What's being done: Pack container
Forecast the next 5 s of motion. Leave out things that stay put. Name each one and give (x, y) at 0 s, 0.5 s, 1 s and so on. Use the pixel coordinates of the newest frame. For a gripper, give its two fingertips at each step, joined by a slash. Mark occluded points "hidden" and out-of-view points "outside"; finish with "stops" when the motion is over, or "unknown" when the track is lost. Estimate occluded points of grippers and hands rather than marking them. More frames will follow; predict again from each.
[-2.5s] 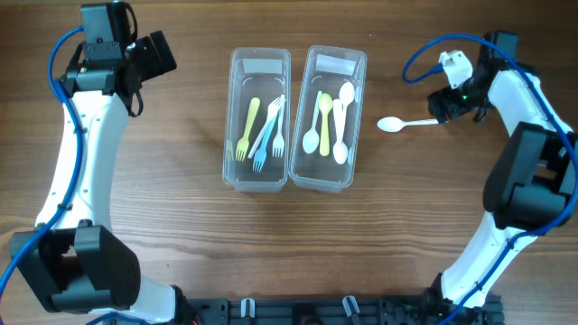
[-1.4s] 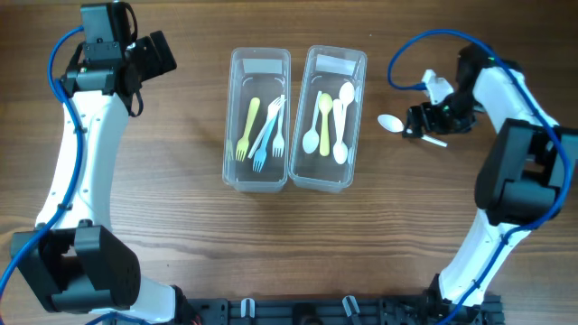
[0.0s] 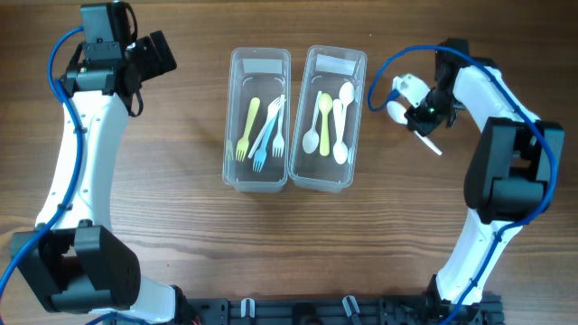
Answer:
white plastic spoon: (413, 126) (383, 119) (353, 111) (330, 105) stops
robot's right gripper: (412, 126)/(412, 126) (392, 54)/(392, 54) (333, 77)/(351, 80) (365, 56)/(409, 60) (405, 38)/(457, 31) (404, 27)/(457, 15) (500, 54)/outside (452, 166)/(528, 151) (408, 161)/(461, 154) (411, 165)/(464, 159) (411, 167)/(463, 162)

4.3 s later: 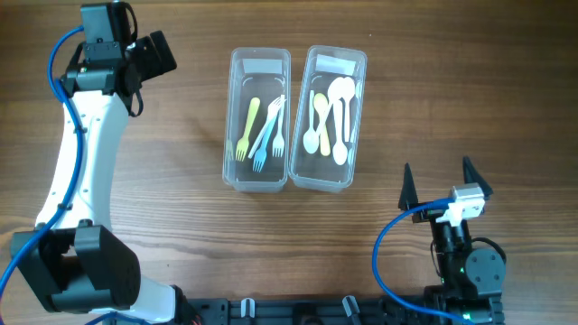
robot's left gripper: (115, 65)/(161, 50) (115, 65)/(161, 50) (115, 65)/(161, 50) (115, 65)/(161, 50) (115, 65)/(161, 50) (78, 83)/(135, 64) (68, 187)/(128, 167) (123, 169)/(169, 158) (130, 178)/(175, 167) (138, 185)/(181, 173) (138, 185)/(181, 173)

